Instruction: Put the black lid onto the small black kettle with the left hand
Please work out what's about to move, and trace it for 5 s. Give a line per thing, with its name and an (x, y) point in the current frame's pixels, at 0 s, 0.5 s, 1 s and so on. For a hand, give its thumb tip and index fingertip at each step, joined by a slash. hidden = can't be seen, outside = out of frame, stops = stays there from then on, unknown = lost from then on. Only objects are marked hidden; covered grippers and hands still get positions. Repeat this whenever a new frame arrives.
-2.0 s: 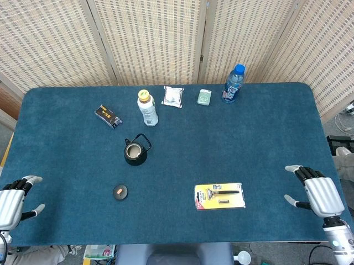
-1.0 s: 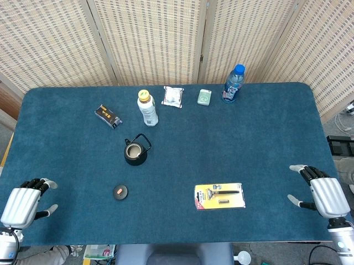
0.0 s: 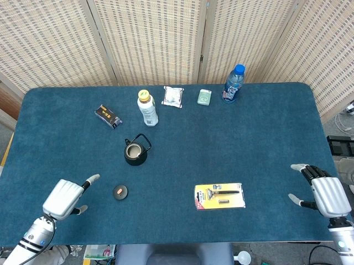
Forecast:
left hand: (87, 207)/(99, 176) (95, 207)/(108, 179) (105, 206)/(118, 179) (106, 205)/(119, 178) (109, 204)/(121, 179) (113, 203)/(123, 181) (116, 203)/(126, 181) (118, 203)/(128, 181) (118, 201)/(128, 181) (118, 201)/(128, 183) (119, 200)/(126, 184)
right hand: (289, 195)/(291, 166) (293, 194)/(296, 165) (294, 193)/(298, 165) (294, 193)/(298, 164) (294, 193)/(298, 164) (296, 193)/(301, 164) stops

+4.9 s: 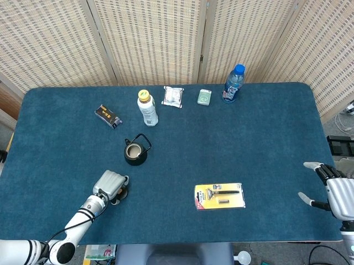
black round lid: (120, 192) (120, 192) (120, 192) (117, 190) (112, 181) (112, 172) (117, 161) (123, 153) (128, 150) (130, 149) (132, 150)
left hand: (119, 200)/(127, 184) (118, 200)/(126, 185) (118, 200)/(126, 185) (116, 199)/(123, 183) (110, 190)/(118, 173) (110, 181)/(119, 164) (115, 171)/(123, 153) (120, 162)/(129, 144) (125, 159)/(134, 141) (128, 158)/(136, 140) (130, 158)/(138, 141)
right hand: (299, 193)/(304, 164) (298, 193)/(303, 164) (299, 193)/(304, 164) (299, 193)/(304, 164) (301, 193)/(306, 164) (302, 193)/(308, 164) stops

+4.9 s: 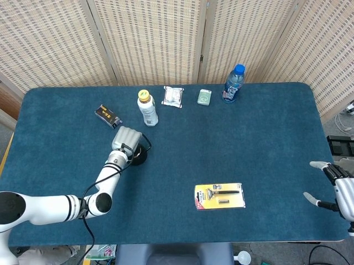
left hand: (130, 158)/(138, 141) (132, 158)/(139, 141) (133, 158)/(140, 142) (133, 158)/(141, 142) (130, 159)/(140, 141) (126, 160)/(137, 140) (123, 162)/(134, 142) (124, 164)/(134, 145) (127, 166)/(137, 148) (127, 165)/(138, 148) (118, 165)/(128, 143)

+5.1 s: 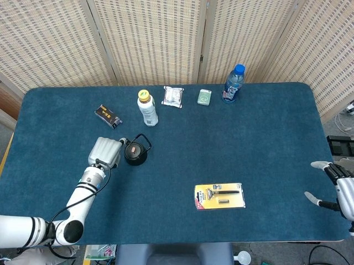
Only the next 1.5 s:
left hand: (116, 165)/(125, 141) (97, 172)/(97, 137) (80, 189)/(79, 153) (65, 200)/(66, 178)
right hand: (305, 193)/(311, 164) (300, 193)/(306, 165) (296, 193)/(300, 166) (295, 194)/(298, 166)

